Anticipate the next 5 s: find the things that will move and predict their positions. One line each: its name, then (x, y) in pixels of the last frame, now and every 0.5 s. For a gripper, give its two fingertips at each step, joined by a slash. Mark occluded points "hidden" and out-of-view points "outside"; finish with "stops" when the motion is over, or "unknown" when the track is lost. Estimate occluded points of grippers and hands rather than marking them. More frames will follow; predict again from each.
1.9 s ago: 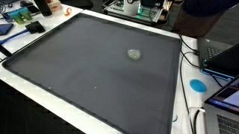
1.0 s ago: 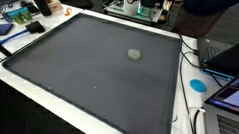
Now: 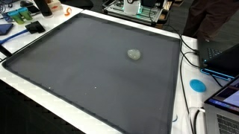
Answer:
teal measuring scoop: hidden hidden hidden (129, 1) (134, 9) (142, 22) (148, 31) (152, 37) (156, 43) (154, 47) (152, 51)
gripper: outside outside outside outside outside (136, 6)/(149, 9) (142, 13)/(154, 18) (146, 19)/(158, 24) (148, 23)/(159, 29) (147, 27)/(158, 32) (145, 31)/(155, 36)

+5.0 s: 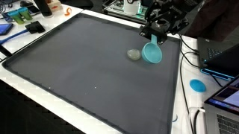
teal measuring scoop: (152, 51) (148, 55) (141, 57) (131, 58) (122, 59) (117, 56) (115, 50) (114, 45) (116, 40) (119, 36) (121, 33)
gripper: (145, 31)/(155, 36) (141, 34)/(152, 40) (136, 36)/(147, 42) (128, 38)/(141, 44) (123, 40)/(136, 45) (118, 39)/(131, 41) (115, 36)/(128, 36) (115, 33)/(126, 31) (117, 30)/(128, 27) (119, 28)/(130, 24) (120, 26)/(130, 23)

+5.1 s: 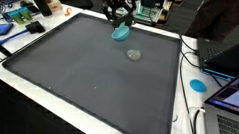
teal measuring scoop: (121, 33) (123, 32) (127, 32) (129, 33) (131, 33) (133, 30) (134, 27) (137, 21) (144, 10) (151, 2) (154, 0)
gripper: (120, 26)/(130, 23) (122, 26)/(132, 22) (125, 27)/(134, 24) (127, 29)/(136, 25) (128, 28)/(138, 25) (128, 27)/(139, 23) (127, 23)/(138, 20) (128, 15)/(139, 13) (130, 2)/(142, 1) outside outside

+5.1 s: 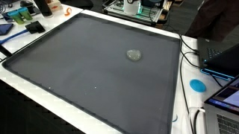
teal measuring scoop: (155, 0) (153, 1) (151, 4) (145, 20) (138, 37) (136, 44) (135, 47) (135, 49) (134, 49) stops
gripper: outside outside outside (126, 14)/(136, 13) (124, 26)/(132, 24) (123, 36)/(131, 33) (121, 38)/(129, 35) (120, 40)/(127, 37) (119, 41)/(126, 37) stops

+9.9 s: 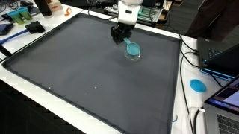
teal measuring scoop: (133, 48) (135, 43) (145, 40) (153, 43) (160, 48) (164, 53) (164, 57) (163, 62) (161, 67) (158, 73) (154, 76)
gripper: (117, 39)/(124, 35) (119, 34)/(127, 31) (126, 30)/(134, 27) (138, 30)/(147, 28) (141, 35)/(151, 35) (147, 38)/(155, 39) (150, 40)/(158, 42) (148, 46)/(156, 47) (146, 50)/(155, 51) (143, 54)/(152, 55) (139, 55)/(149, 57)

